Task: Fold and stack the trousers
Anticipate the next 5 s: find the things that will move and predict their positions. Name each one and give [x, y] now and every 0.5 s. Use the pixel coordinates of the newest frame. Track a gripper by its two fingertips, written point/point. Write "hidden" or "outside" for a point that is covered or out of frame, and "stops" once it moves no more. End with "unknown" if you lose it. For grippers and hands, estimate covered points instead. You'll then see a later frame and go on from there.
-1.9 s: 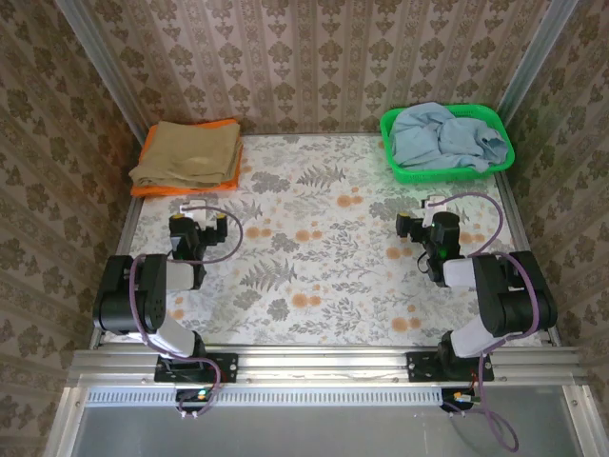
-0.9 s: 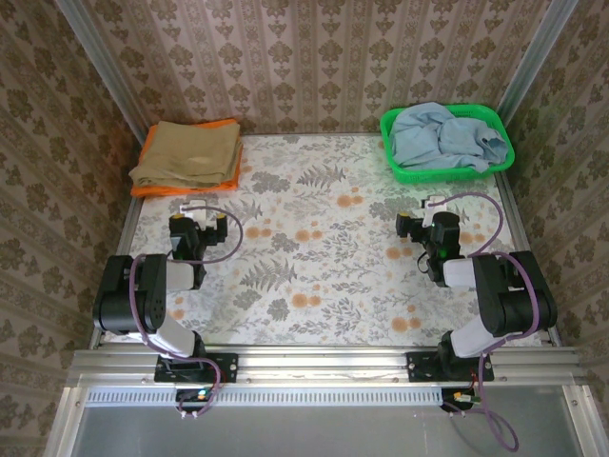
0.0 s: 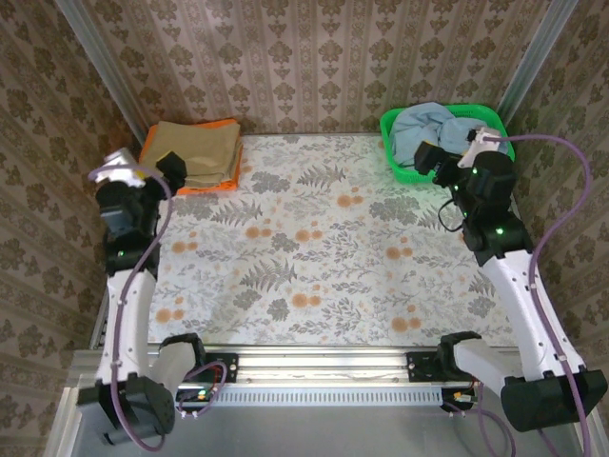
light blue trousers: [443, 140] [443, 140] [443, 140] [443, 140] [444, 139] [444, 139] [444, 139] [437, 147] [417, 170] [401, 189] [400, 189]
robot's left gripper: [142, 170]/[172, 154] [192, 188]/[202, 171] [241, 204]/[255, 194] [245, 208]/[258, 200] [261, 213]/[272, 208] [281, 222]/[292, 217] [305, 228]/[317, 227] [302, 237]/[314, 238] [261, 235]/[278, 236] [263, 246]/[286, 246] [302, 252]/[326, 260]
robot's right gripper: [424, 144]/[460, 154] [447, 156]/[472, 170] [453, 157]/[471, 168] [462, 163]/[467, 167] [458, 147]/[459, 147] [449, 128]/[449, 128] [449, 115]/[450, 115] [431, 56]/[432, 56] [318, 186]/[322, 185] [382, 168]/[411, 173] [415, 146]/[440, 157]

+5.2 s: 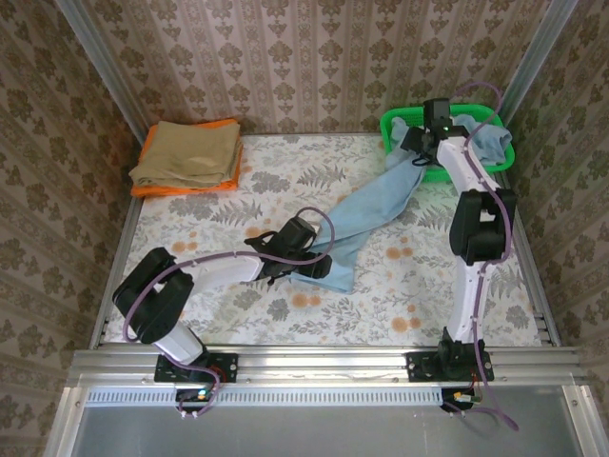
light blue trousers: [400, 189] [391, 184] [382, 180] [370, 193] [356, 219] [346, 235] [343, 235] [341, 236] [341, 236] [340, 236] [330, 238]
green plastic basket: [447, 143] [443, 144] [439, 146] stops
robot's left gripper: [302, 256]/[325, 264] [306, 264]/[321, 269] [318, 260]/[319, 261] [259, 222]/[259, 222] [200, 235]/[200, 235] [177, 240]/[178, 240] [198, 247]/[208, 241] [215, 249]/[229, 243] [220, 246]/[234, 240] [228, 242]/[235, 239] [237, 238]/[239, 237]
robot's right gripper: [411, 144]/[435, 155] [417, 146]/[419, 147] [403, 84]/[407, 85] [401, 129]/[405, 129] [327, 197]/[344, 195] [338, 219]/[361, 217] [380, 193]/[406, 198] [382, 156]/[402, 162] [373, 149]/[396, 156] [380, 154]/[384, 155] [395, 141]/[396, 141]

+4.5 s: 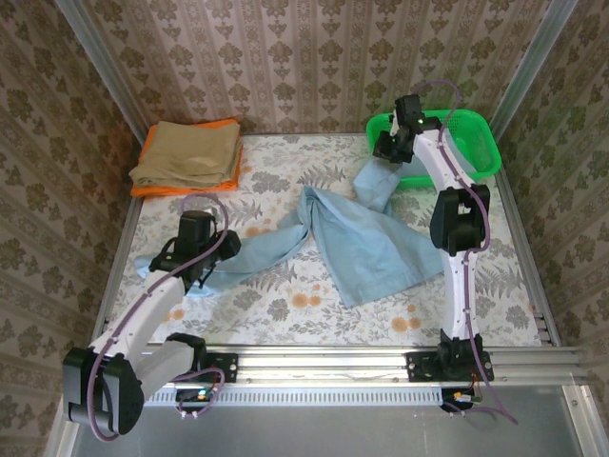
light blue trousers: [341, 236] [331, 238] [321, 239] [313, 241] [309, 240] [305, 236] [304, 236] [303, 238] stops
robot's left gripper: [227, 242]/[235, 239] [236, 238]/[238, 237] [242, 234]/[243, 234] [230, 243]/[241, 240] [201, 277]/[216, 264] [211, 269]/[215, 265] [206, 261]/[206, 260] [199, 238]/[201, 237] [209, 274]/[222, 261] [212, 283]/[219, 275] [199, 259]/[199, 258]
robot's right gripper: [379, 153]/[386, 156] [393, 145]/[393, 145] [331, 121]/[331, 121] [278, 167]/[295, 157] [337, 228]/[352, 223] [343, 305]/[362, 295] [357, 300]/[357, 300] [372, 265]/[373, 265] [377, 270]/[378, 270] [377, 271]/[378, 271] [385, 270]/[385, 269]

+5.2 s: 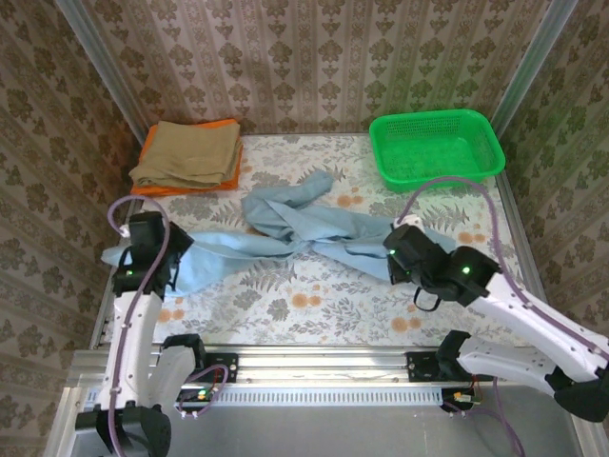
light blue trousers: [291, 239] [295, 247] [285, 232] [294, 238] [317, 261] [338, 281] [343, 284] [343, 284] [346, 280] [349, 250] [347, 239]
robot's left gripper: [178, 237]/[179, 236] [148, 230]/[149, 229] [147, 218]/[148, 217] [87, 145]/[88, 145] [102, 141]/[103, 141] [182, 140]/[183, 140] [244, 254]/[261, 247] [238, 297]/[258, 285] [249, 281]/[250, 280] [193, 203]/[194, 202] [226, 157]/[227, 157]
robot's right gripper: [400, 255]/[401, 255] [434, 236]/[435, 236] [420, 214]/[421, 214] [459, 176]/[460, 176] [458, 193]/[459, 193] [468, 225]/[468, 225] [459, 217]/[459, 217] [456, 215]/[457, 215] [460, 210]/[460, 210] [461, 206]/[462, 207] [461, 198]/[461, 199]

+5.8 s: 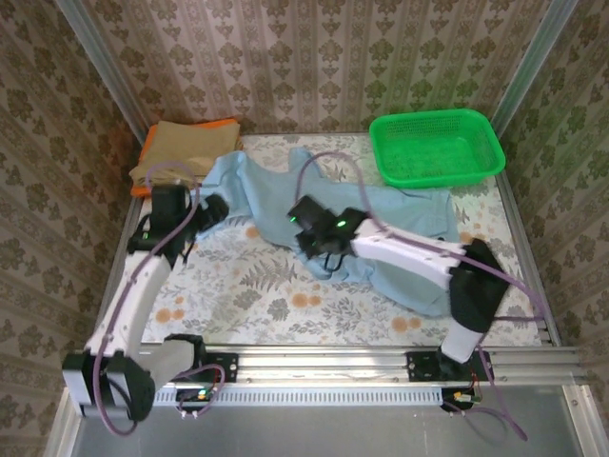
light blue trousers: [343, 222] [343, 223] [343, 223] [343, 227] [344, 253] stops
robot's left gripper: [191, 222]/[220, 205] [187, 262]/[212, 241] [193, 260]/[217, 239] [193, 258]/[216, 238] [193, 256]/[216, 236] [212, 254]/[234, 239] [244, 281]/[260, 279] [247, 266]/[264, 266] [250, 249]/[265, 249] [254, 235]/[265, 235] [257, 235]/[257, 236]
robot's right gripper: [311, 239]/[316, 237] [288, 260]/[299, 251] [293, 251]/[297, 249] [288, 236]/[289, 236] [310, 223]/[310, 222] [349, 210]/[358, 210] [333, 224]/[343, 222] [342, 242]/[352, 240] [344, 241]/[353, 240] stops

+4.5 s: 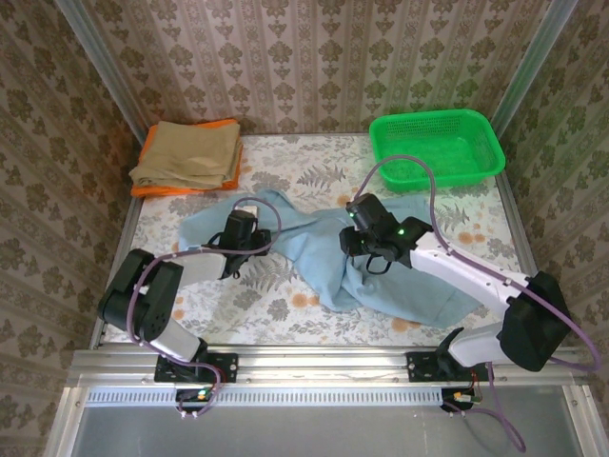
light blue trousers: [341, 253] [342, 255] [343, 257] [339, 258] [341, 261] [342, 263] [342, 263] [340, 263] [338, 262] [335, 262] [331, 263]
robot's left gripper: [254, 235]/[265, 235] [257, 235]/[257, 235] [239, 195]/[240, 195] [249, 245]/[249, 245] [239, 226]/[267, 220] [240, 272]/[254, 272] [238, 289]/[255, 286] [234, 271]/[237, 270] [229, 262]/[233, 261] [226, 247]/[227, 246] [203, 234]/[204, 234]
robot's right gripper: [346, 239]/[355, 238] [347, 239]/[356, 238] [352, 243]/[361, 242] [342, 250]/[353, 248] [313, 261]/[324, 258] [312, 263]/[323, 260] [314, 262]/[325, 259] [320, 262]/[331, 260] [322, 261]/[333, 258] [323, 258]/[334, 256] [337, 247]/[347, 245]

